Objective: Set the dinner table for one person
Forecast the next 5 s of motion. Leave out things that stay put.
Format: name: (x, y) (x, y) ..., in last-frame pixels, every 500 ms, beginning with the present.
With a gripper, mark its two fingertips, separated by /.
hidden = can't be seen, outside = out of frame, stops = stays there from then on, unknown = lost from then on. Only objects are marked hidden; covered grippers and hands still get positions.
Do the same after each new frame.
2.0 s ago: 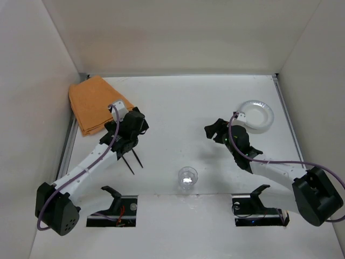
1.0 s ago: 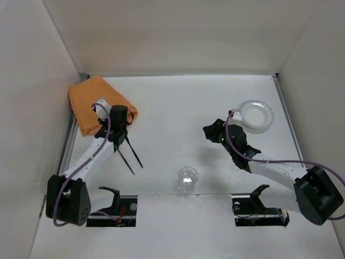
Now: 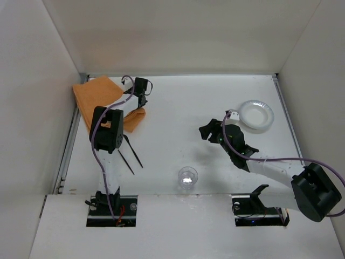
orange cloth placemat: (106, 105) (135, 108) (153, 110) (153, 110) (153, 110) (156, 110) (167, 106) (181, 106) (181, 106) (179, 106) (173, 108)
robot's left gripper: (138, 106)/(140, 105) (179, 115)/(183, 114) (145, 123)/(153, 117) (141, 138)/(147, 131) (135, 136)/(139, 127) (140, 114)/(141, 113) (204, 82)/(209, 81) (175, 100)/(184, 98) (158, 141)/(166, 135) (162, 143)/(164, 142) (137, 139)/(139, 137)
robot's right gripper: (200, 128)/(210, 129) (204, 125)/(212, 127) (205, 125)/(212, 127) (199, 128)/(211, 130) (195, 129)/(207, 130) (195, 128)/(207, 129) (206, 123)/(216, 126) (210, 123)/(214, 125) (208, 124)/(216, 127) (209, 123)/(219, 127) (209, 126)/(218, 133)

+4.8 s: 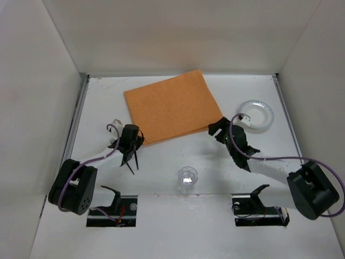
orange cloth placemat: (173, 107) (173, 108) (179, 110) (184, 116) (187, 128) (190, 132) stops
robot's left gripper: (140, 139)/(142, 138) (137, 139)/(139, 137) (138, 138)/(140, 136) (141, 140)/(142, 139) (141, 153)/(143, 151) (143, 156)/(145, 155) (138, 158)/(141, 156) (136, 143)/(144, 138) (144, 137)/(152, 133) (147, 137)/(155, 134) (150, 139)/(158, 135)
robot's right gripper: (210, 125)/(220, 130) (208, 121)/(214, 129) (208, 126)/(208, 126) (214, 142)/(214, 142) (217, 154)/(217, 154) (221, 161)/(221, 161) (217, 158)/(220, 160) (223, 139)/(232, 147) (238, 131)/(248, 140) (258, 120)/(264, 132) (261, 123)/(263, 130)

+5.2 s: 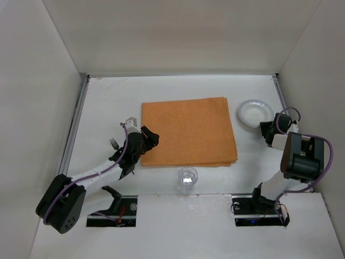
white plate: (256, 114) (259, 112) (207, 113) (190, 121) (186, 125) stops
clear drinking glass: (188, 178) (188, 178) (188, 178) (188, 178) (188, 178) (188, 178) (188, 178) (188, 178) (187, 178) (193, 159) (210, 119)
robot's right gripper: (262, 124)/(262, 126) (266, 120)/(266, 121) (218, 117)/(219, 118) (198, 126)/(198, 127) (196, 127)/(197, 128) (195, 126)/(199, 132) (195, 145)/(203, 147) (196, 165)/(204, 163) (192, 175)/(196, 173) (195, 142)/(195, 142) (220, 106)/(220, 106)

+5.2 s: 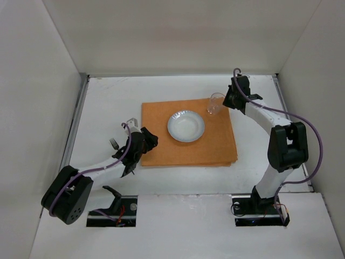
black knife: (133, 151) (133, 151) (133, 151) (133, 151) (133, 151) (133, 150) (132, 149) (169, 137) (201, 130) (213, 130) (214, 132)
robot's left gripper: (150, 140)/(156, 137) (149, 140)/(156, 137) (148, 139)/(155, 136) (139, 138)/(148, 134) (131, 149)/(136, 147) (129, 153)/(135, 152) (131, 151)/(133, 150) (162, 129)/(165, 128) (205, 129)/(207, 129) (213, 132)/(215, 132) (213, 135)/(215, 134)
robot's right gripper: (225, 103)/(225, 103) (227, 102)/(227, 102) (221, 101)/(228, 102) (222, 92)/(234, 96) (213, 118)/(214, 118) (209, 122)/(211, 122) (208, 123)/(210, 123) (217, 118)/(225, 120) (228, 118)/(236, 122) (233, 117)/(240, 122) (231, 118)/(238, 122)

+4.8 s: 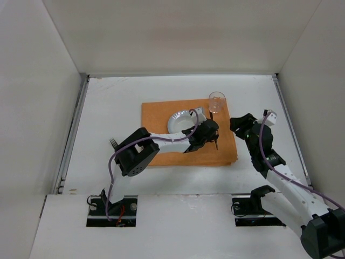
black fork: (122, 156) (122, 156) (122, 156) (122, 156) (122, 156) (122, 156) (123, 156) (131, 149) (152, 133) (157, 134) (159, 134)
robot's left gripper: (213, 133)/(215, 132) (214, 135)/(216, 134) (213, 136)/(215, 135) (213, 130)/(219, 129) (135, 136)/(142, 132) (120, 161)/(125, 156) (121, 160)/(125, 157) (124, 147)/(126, 146) (152, 134)/(154, 134) (158, 134)/(160, 134) (158, 135)/(160, 135)
robot's right gripper: (232, 118)/(239, 122) (231, 118)/(238, 123) (231, 118)/(238, 122) (232, 118)/(239, 123) (229, 121)/(232, 123) (224, 122)/(229, 124) (223, 122)/(228, 124) stops

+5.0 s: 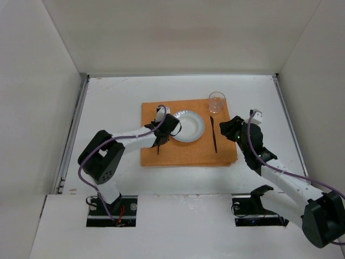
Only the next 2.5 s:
robot's left gripper: (158, 135)/(160, 135) (158, 135)/(161, 135) (151, 126)/(159, 125) (111, 146)/(118, 140) (112, 153)/(118, 146) (115, 149)/(121, 143)
robot's right gripper: (221, 123)/(227, 126) (220, 123)/(227, 126) (220, 123)/(227, 126) (237, 121)/(238, 122) (233, 121)/(240, 127) (233, 121)/(240, 127)

